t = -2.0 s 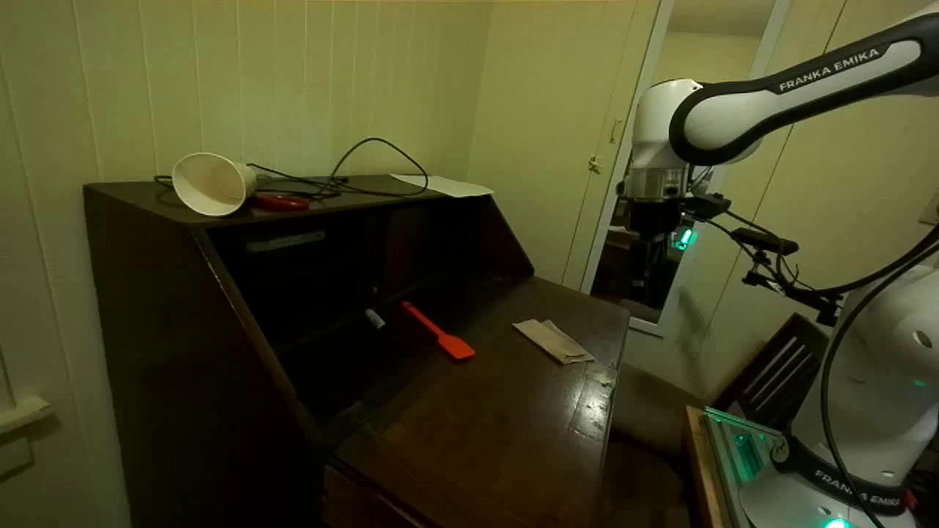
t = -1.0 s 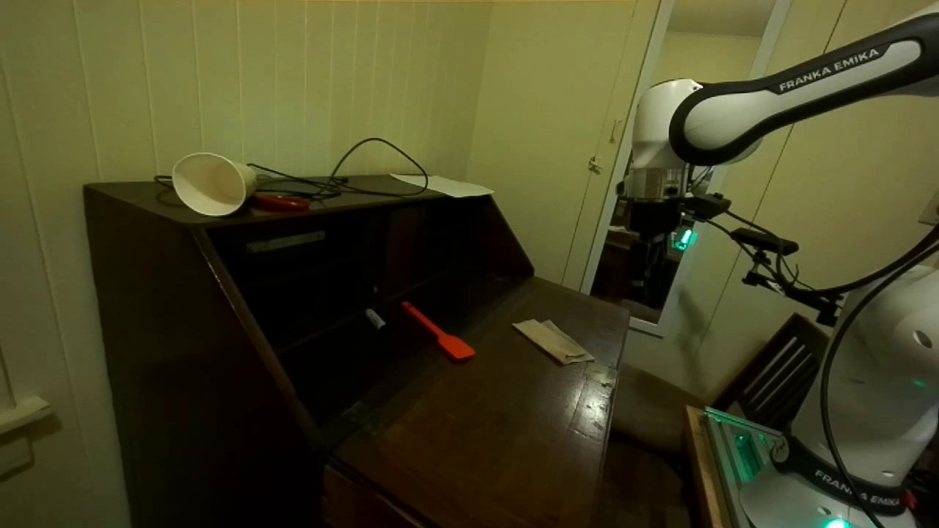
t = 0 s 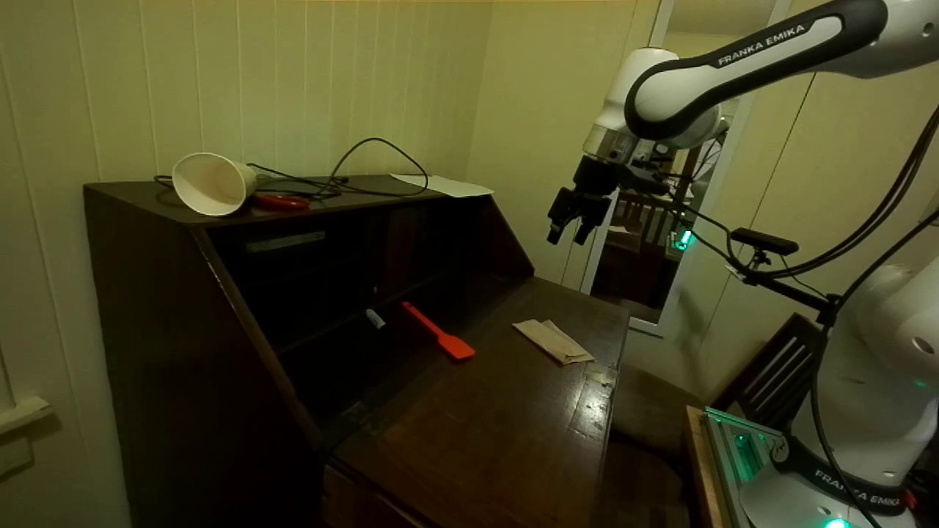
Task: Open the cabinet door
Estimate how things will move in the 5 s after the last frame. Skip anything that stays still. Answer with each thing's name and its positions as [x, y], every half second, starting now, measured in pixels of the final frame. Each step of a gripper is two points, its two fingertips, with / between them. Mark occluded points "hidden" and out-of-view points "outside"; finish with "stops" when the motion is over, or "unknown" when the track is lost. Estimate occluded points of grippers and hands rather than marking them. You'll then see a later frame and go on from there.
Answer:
gripper: [578, 242]/[553, 242] [571, 242]/[545, 241] [530, 248]/[498, 245] [541, 235]/[508, 235] [516, 258]/[481, 266] [511, 263]/[477, 271] [486, 257]/[451, 258] [462, 260]/[427, 261] [455, 270]/[419, 273] [461, 258]/[424, 257] [443, 253]/[406, 252]

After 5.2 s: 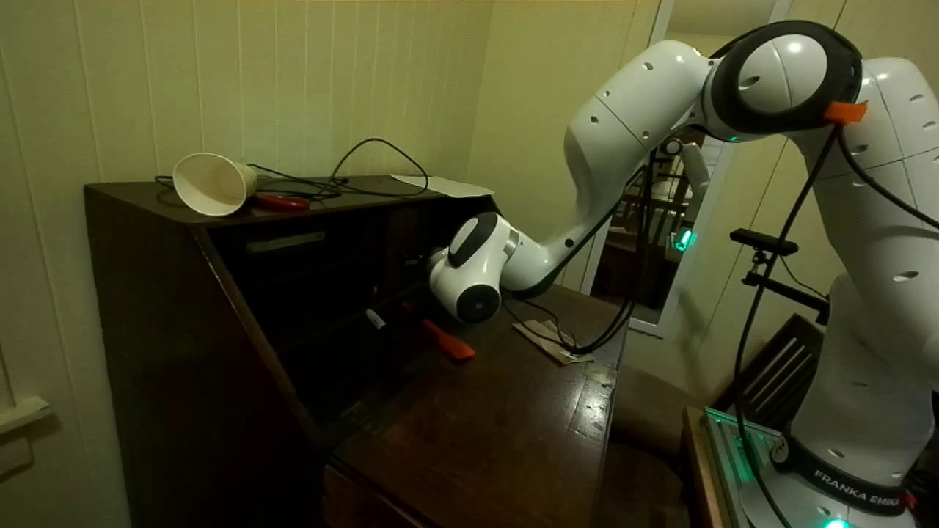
dark wooden cabinet door: [402, 249] [402, 249] [402, 249] [402, 249] [402, 249] [402, 249] [402, 249] [412, 252] [423, 256] stops
gripper: [441, 251]/[406, 250] [443, 251]/[408, 251] [440, 242]/[406, 243] [433, 233]/[400, 234] [415, 237]/[381, 239] [411, 241]/[376, 243] [418, 238]/[384, 239] [427, 249]/[393, 245] [466, 269]/[432, 259] [507, 300]/[473, 286] [494, 270]/[460, 254]

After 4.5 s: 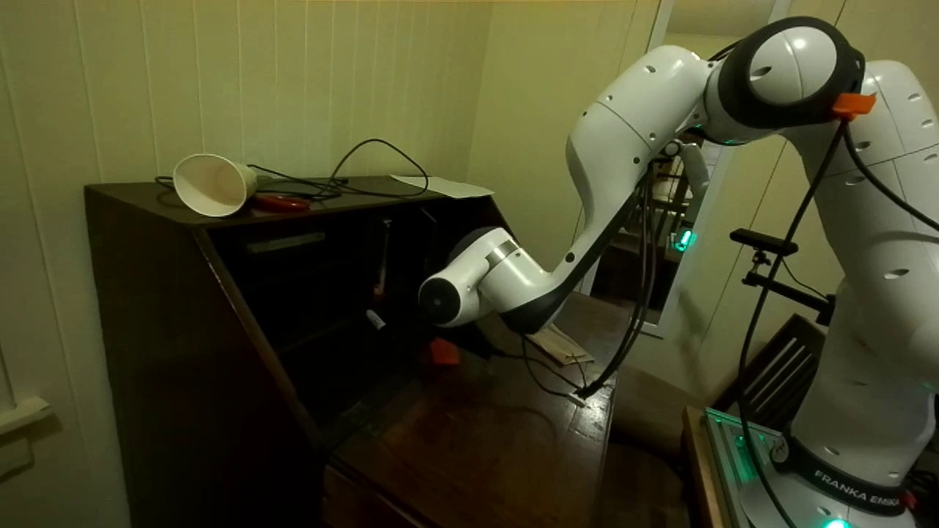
dark wooden cabinet door: [425, 257] [425, 257] [425, 257] [425, 257] [425, 257] [425, 257] [425, 257] [425, 257] [430, 257] [444, 254] [445, 254]
gripper: [507, 298]/[474, 284] [493, 270]/[458, 254] [470, 266]/[434, 250] [480, 262]/[443, 251] [482, 265]/[447, 260] [482, 257]/[447, 252] [470, 214]/[437, 202] [459, 228]/[426, 216] [466, 245]/[433, 232] [502, 252]/[474, 237] [510, 256]/[484, 239]

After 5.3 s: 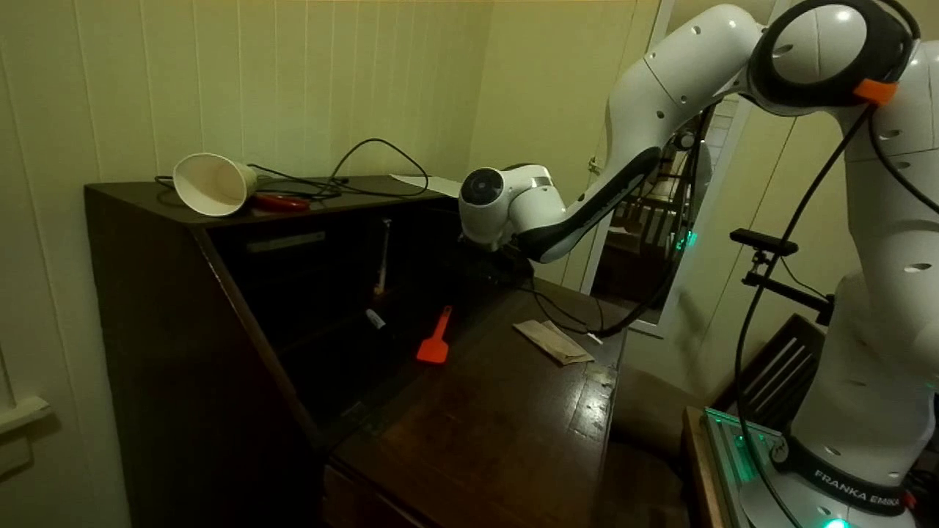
gripper: [502, 269]/[471, 256] [487, 263]/[453, 256] [483, 262]/[451, 260] [481, 244]/[449, 247] [455, 226]/[426, 233] [411, 216]/[380, 218] [410, 227]/[380, 231] [426, 266]/[401, 275] [454, 262]/[433, 275] [454, 244]/[432, 257] [441, 226]/[418, 238]

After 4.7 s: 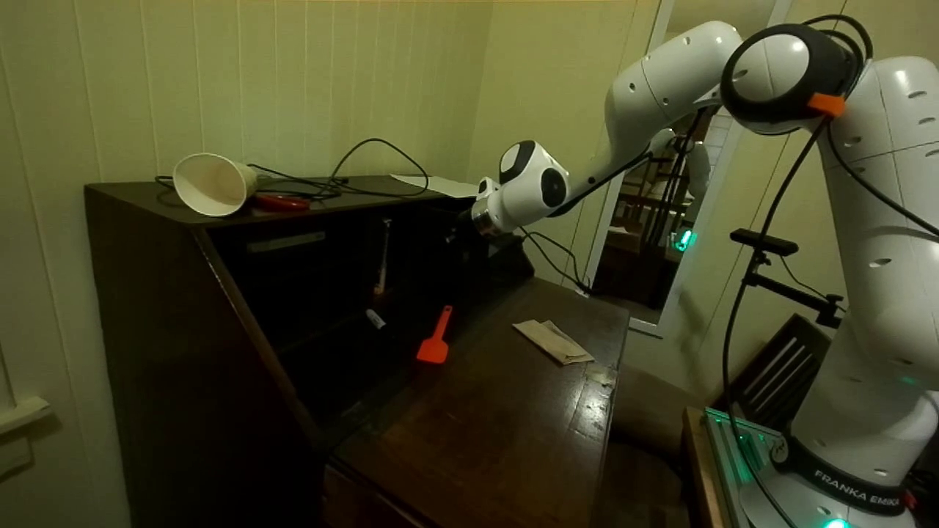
gripper: [450, 238]/[427, 251] [437, 227]/[414, 239] [427, 239]/[404, 249] [421, 246]/[399, 257] [421, 247]/[398, 257] [417, 246]/[394, 257] [411, 244]/[390, 256] [407, 244]/[387, 256] [401, 238]/[380, 251] [393, 242]/[376, 253] [383, 251]/[376, 256]

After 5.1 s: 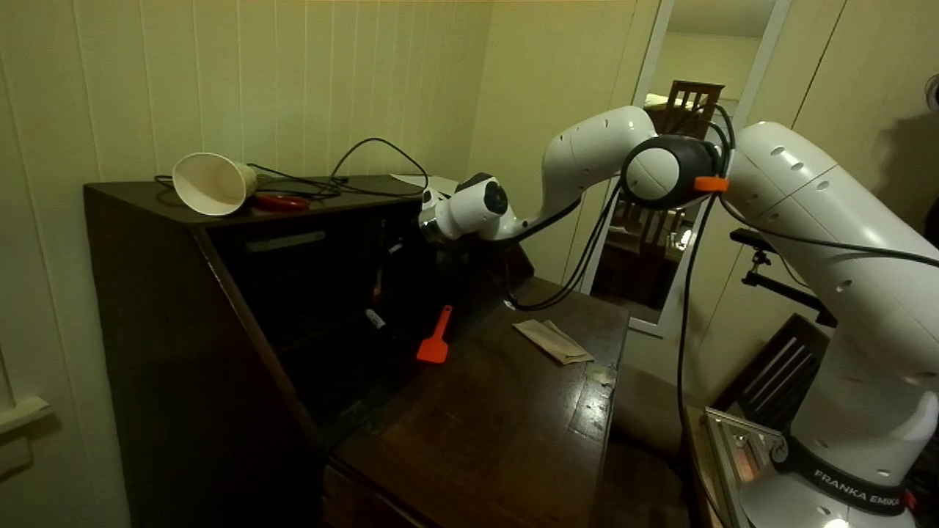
gripper: [382, 252]/[376, 256] [383, 256]/[383, 256] [389, 276]/[389, 276] [419, 285]/[419, 285] [458, 294]/[440, 295] [488, 268]/[459, 274] [487, 270]/[458, 275] [493, 263]/[465, 268] [504, 239]/[478, 247] [510, 227]/[485, 234] [459, 192]/[437, 198]

